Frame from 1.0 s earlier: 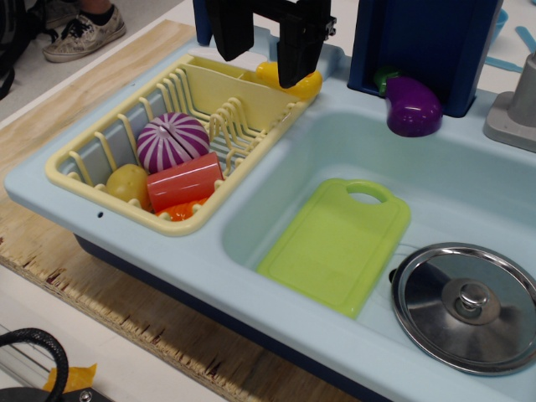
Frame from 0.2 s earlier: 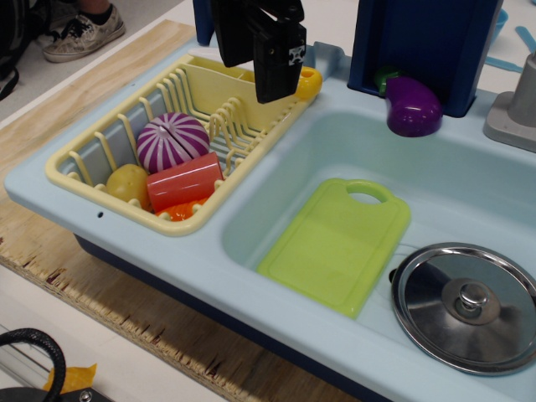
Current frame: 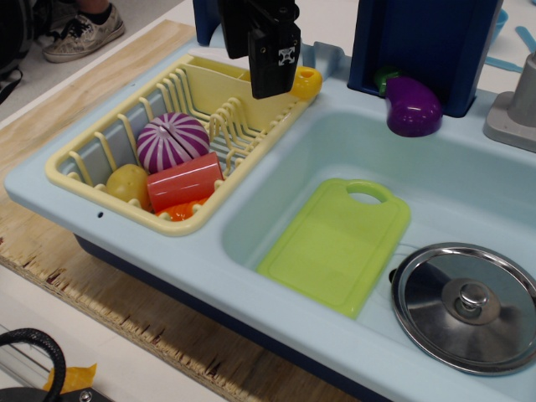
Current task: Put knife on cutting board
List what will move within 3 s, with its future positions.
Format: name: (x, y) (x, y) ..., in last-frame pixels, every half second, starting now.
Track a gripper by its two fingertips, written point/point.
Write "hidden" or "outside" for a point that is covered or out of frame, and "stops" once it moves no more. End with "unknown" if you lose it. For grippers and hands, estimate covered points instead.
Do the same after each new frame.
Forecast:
toy knife with yellow handle: (261, 70) (262, 69) (264, 69) (272, 61) (286, 60) (299, 102) (312, 144)
black robot gripper: (244, 56)/(272, 95) (269, 55)/(284, 91) (277, 77)/(287, 100) (284, 68)/(292, 90) (297, 64)/(304, 86) (304, 95)/(320, 115) (310, 126)/(337, 143)

